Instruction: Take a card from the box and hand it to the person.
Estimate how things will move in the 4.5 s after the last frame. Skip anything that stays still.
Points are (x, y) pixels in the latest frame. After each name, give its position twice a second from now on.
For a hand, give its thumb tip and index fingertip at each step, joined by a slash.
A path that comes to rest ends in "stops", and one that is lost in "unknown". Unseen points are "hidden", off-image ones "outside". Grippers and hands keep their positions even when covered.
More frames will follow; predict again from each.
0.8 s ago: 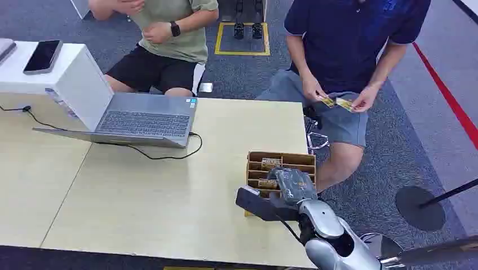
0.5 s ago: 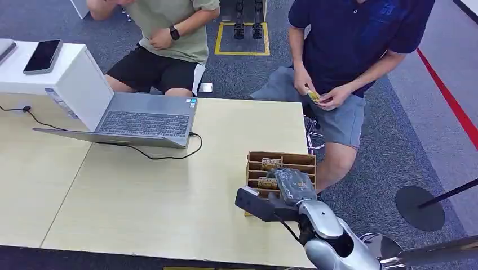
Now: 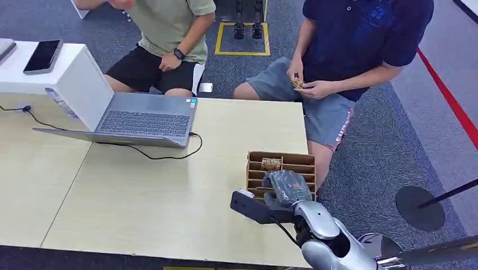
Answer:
brown printed hotel card: (267, 183) (267, 183) (267, 184) hidden hidden hidden hidden (272, 157) (272, 150) (272, 143)
small yellow cards: (298, 84) (297, 79) (305, 72) (294, 78) hidden hidden hidden hidden hidden hidden
five-fingered robot hand: (267, 194)/(264, 183) (263, 196)/(261, 184) (262, 192)/(261, 186) (262, 189)/(261, 184) (262, 186)/(261, 181) (260, 177)/(259, 172) (261, 175)/(261, 169) (270, 154)/(273, 150) (274, 148)/(277, 145) (278, 143)/(281, 139)
left hand of person in green shirt: (123, 1)/(134, 2) (121, 0)/(130, 2) (123, 0)/(134, 2) (100, 1)/(107, 5) (104, 2)/(112, 6) (109, 2)/(119, 5) (113, 1)/(123, 2) (103, 60)/(97, 66) (109, 71)/(104, 78) (114, 83)/(111, 89)
right hand of person in green shirt, with watch: (164, 59)/(159, 68) (163, 59)/(159, 69) (162, 60)/(158, 69) (138, 4)/(128, 21) (124, 1)/(114, 7) (123, 0)/(113, 1) (131, 0)/(123, 1) (150, 68)/(156, 84) (191, 91)/(204, 104) (232, 114)/(251, 124)
left hand of person in navy shirt: (300, 81)/(294, 82) (299, 75)/(292, 76) (308, 69)/(302, 74) (302, 64)/(279, 78) outside outside outside outside outside outside
right hand of person in navy shirt: (302, 85)/(295, 90) (302, 77)/(294, 84) (313, 67)/(300, 75) (292, 70)/(289, 84) outside outside outside outside outside (284, 13)/(275, 21)

